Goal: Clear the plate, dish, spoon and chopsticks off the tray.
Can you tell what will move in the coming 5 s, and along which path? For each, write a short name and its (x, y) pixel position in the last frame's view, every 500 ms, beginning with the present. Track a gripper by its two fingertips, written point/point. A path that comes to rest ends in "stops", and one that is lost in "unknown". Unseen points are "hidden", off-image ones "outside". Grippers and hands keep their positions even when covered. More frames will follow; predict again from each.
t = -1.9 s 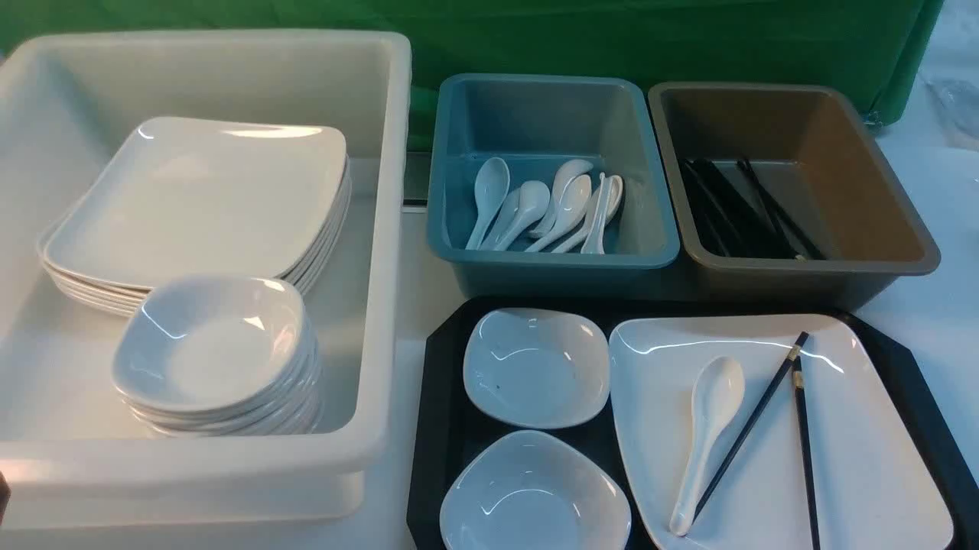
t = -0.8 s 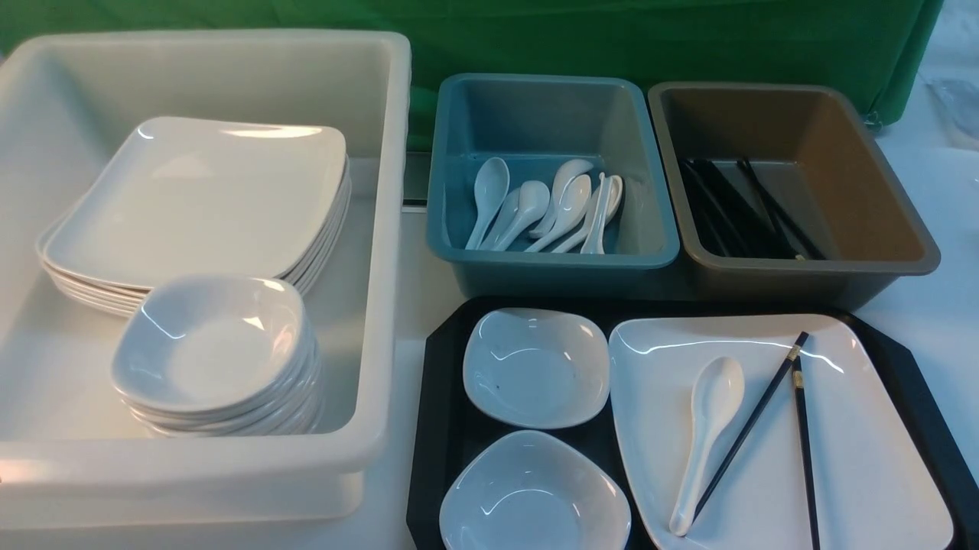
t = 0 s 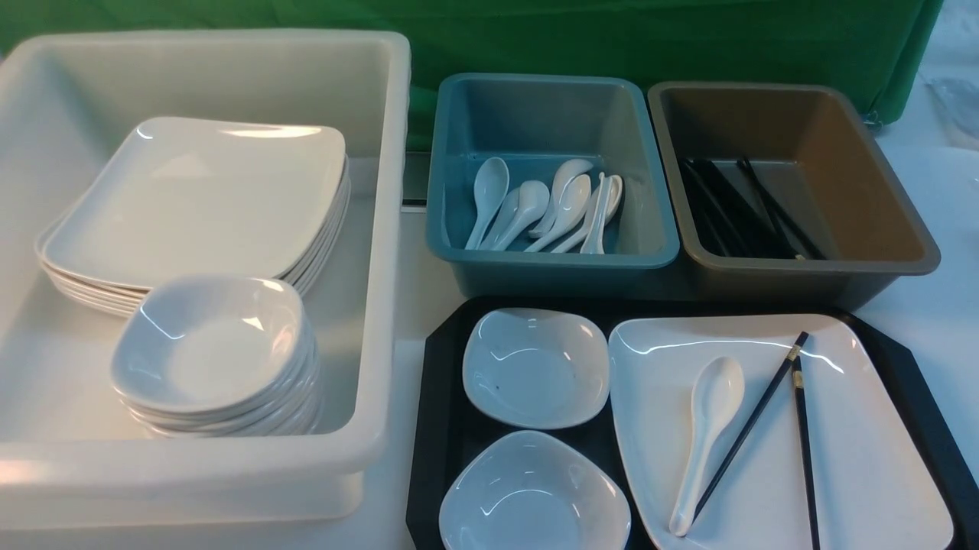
white soup spoon: (707, 435) (707, 435) (707, 435) (707, 435) (707, 435) (696, 440) (688, 443) (662, 237) (579, 190) (563, 204) (563, 209)
robot's left gripper: outside outside (11, 291)/(15, 291) (24, 311)/(27, 312) (24, 311)/(27, 312) (27, 320)/(31, 320) (33, 322)/(36, 322) (35, 322)/(38, 322) stops
robot's right gripper: outside outside (935, 382)/(945, 381) (714, 449)/(760, 436) (666, 466)/(714, 455) (669, 468)/(704, 460) (680, 461)/(689, 459) (654, 263)/(664, 261) (574, 129)/(591, 128) (643, 161)/(655, 159) (800, 321)/(831, 317)

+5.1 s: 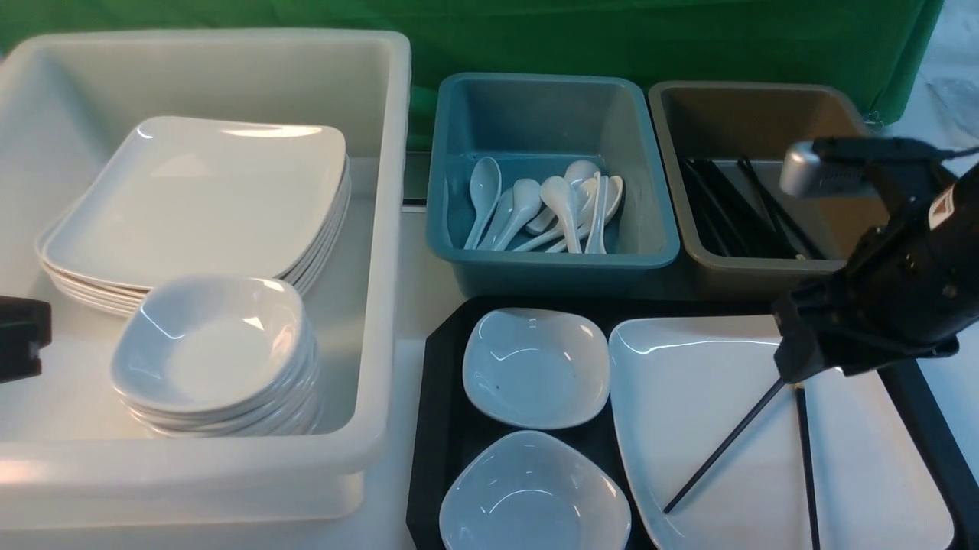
black chopstick: (745, 423) (745, 423) (779, 445) (812, 435) (816, 334) (811, 154) (782, 116) (769, 172) (769, 215) stops
black chopstick: (808, 461) (808, 461) (803, 464) (820, 463) (819, 373) (807, 183) (778, 137) (750, 181) (724, 211) stops
robot's left gripper: (38, 324)/(41, 324) (37, 321)/(40, 321) (39, 330)/(42, 331) (39, 332)/(42, 332) (39, 332)/(42, 332) (39, 332)/(42, 332) (46, 331)/(49, 331) (77, 315)/(78, 315) (55, 131)/(55, 131) (379, 252)/(379, 252) (516, 398)/(517, 399)
robot's right gripper: (783, 356)/(839, 352) (754, 388)/(832, 397) (770, 409)/(806, 413) (791, 408)/(801, 409) (789, 313)/(799, 313) (815, 69)/(824, 71) (784, 61)/(792, 64) (763, 133)/(799, 141) (908, 17)/(910, 17) outside outside

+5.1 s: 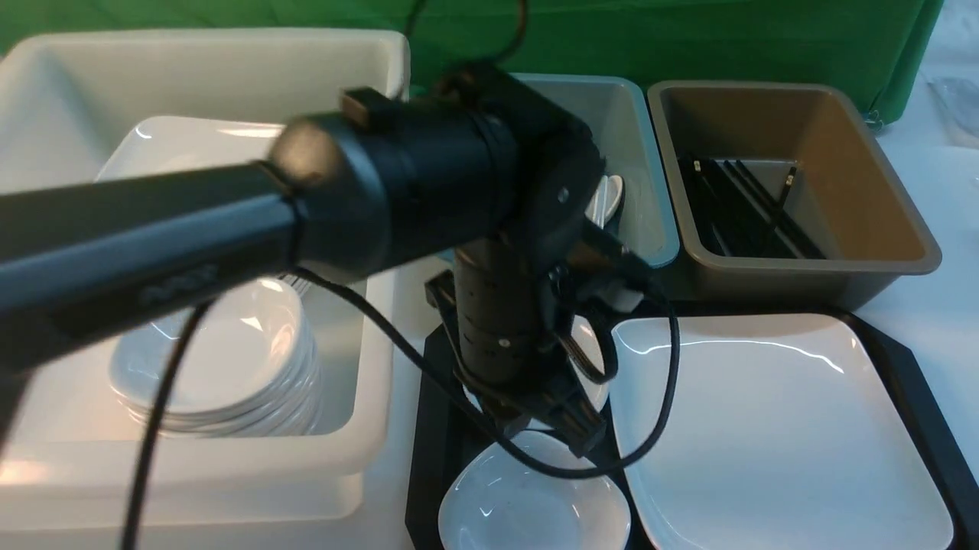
small white dish: (535, 501) (535, 501) (535, 501) (535, 501) (549, 515) (536, 487) (540, 453) (403, 389) (230, 319) (182, 311) (211, 338)
robot's left gripper: (518, 424)/(519, 425) (502, 420)/(531, 459) (480, 434)/(528, 481) (483, 468)/(530, 511) (509, 482)/(522, 495) (510, 436)/(512, 438) (513, 385)/(515, 387) (414, 178)/(416, 178) (100, 242)/(103, 242) (115, 287)/(117, 286) (58, 268)/(114, 268)
robot's right gripper: outside outside outside outside outside outside outside outside outside (976, 328)/(977, 328) (974, 328)/(976, 327)

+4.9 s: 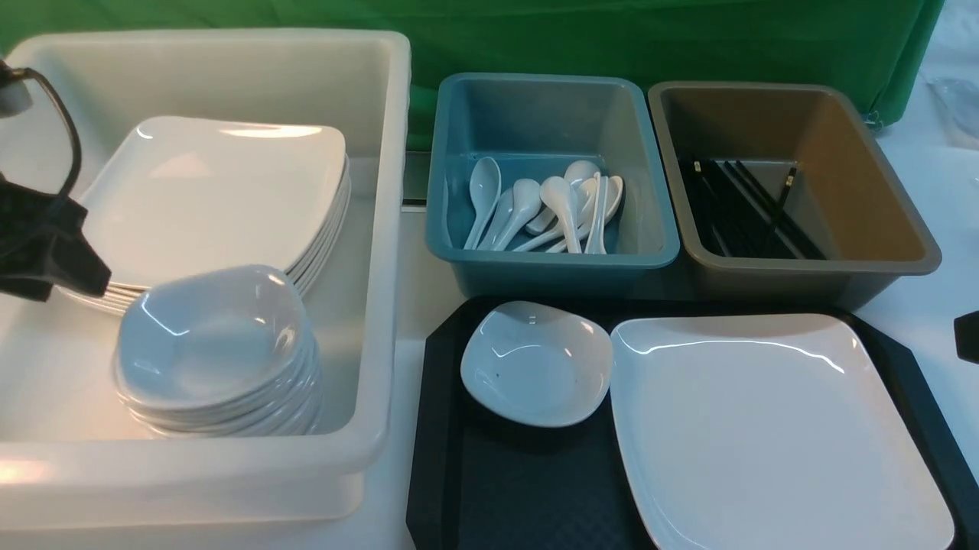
small white dish: (537, 364) (537, 364) (537, 364) (534, 361) (533, 358) (525, 340) (523, 313) (435, 181) (206, 278) (203, 325) (208, 332)
robot's left gripper: (64, 284)/(107, 283) (292, 217)/(305, 225) (578, 354)/(585, 365) (565, 381)/(585, 428) (555, 386)/(573, 434) (559, 393)/(562, 401) (570, 355)/(571, 356) (536, 178)/(538, 180) (273, 265)/(275, 266) (263, 315)/(273, 322) (306, 244)/(380, 271)
robot's right gripper: (975, 328)/(977, 328) (969, 326)/(972, 325) (970, 318)/(975, 317) (969, 323)/(975, 322) (970, 313)/(977, 312) stops

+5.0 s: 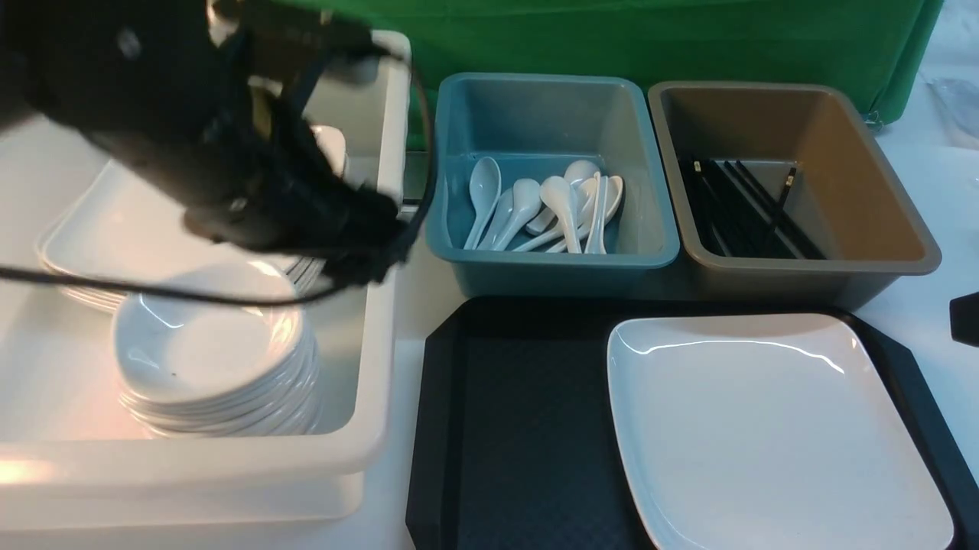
white square plate: (769, 440) (769, 440) (769, 440) (769, 440) (769, 440) (773, 452) (750, 428) (703, 390) (656, 353) (615, 305) (572, 247)
robot's left gripper: (306, 244)/(380, 271) (606, 273)/(607, 273) (606, 299)/(641, 310) (600, 339)/(654, 359) (626, 334)/(676, 358) (640, 351)/(656, 358) (644, 290)/(649, 293) (631, 245)/(633, 247) (603, 189)/(604, 190) (588, 146)/(589, 147) (574, 96)/(576, 98)
robot's right gripper: (968, 310)/outside (968, 307)/outside (970, 301)/outside (972, 289)/outside (975, 277)/outside stops

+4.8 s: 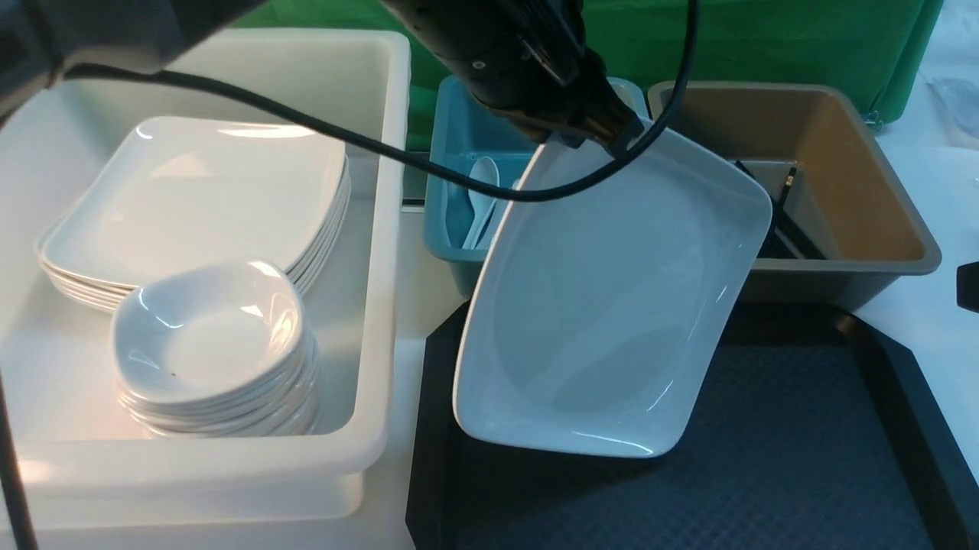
white square plate: (606, 290) (521, 182) (415, 69) (256, 43) (145, 34) (150, 100) (154, 154) (170, 173) (185, 193) (193, 202) (193, 202)
robot's left gripper: (580, 121)/(581, 122) (522, 10)/(524, 12) outside outside outside outside outside (19, 192)/(25, 189) (0, 230)/(45, 218) (0, 208)/(32, 202) (146, 114)/(146, 114)
robot's right gripper: (975, 276)/outside (975, 276)/outside (975, 276)/outside (974, 276)/outside (974, 276)/outside (974, 273)/outside (974, 272)/outside (973, 277)/outside (971, 277)/outside (971, 268)/outside outside

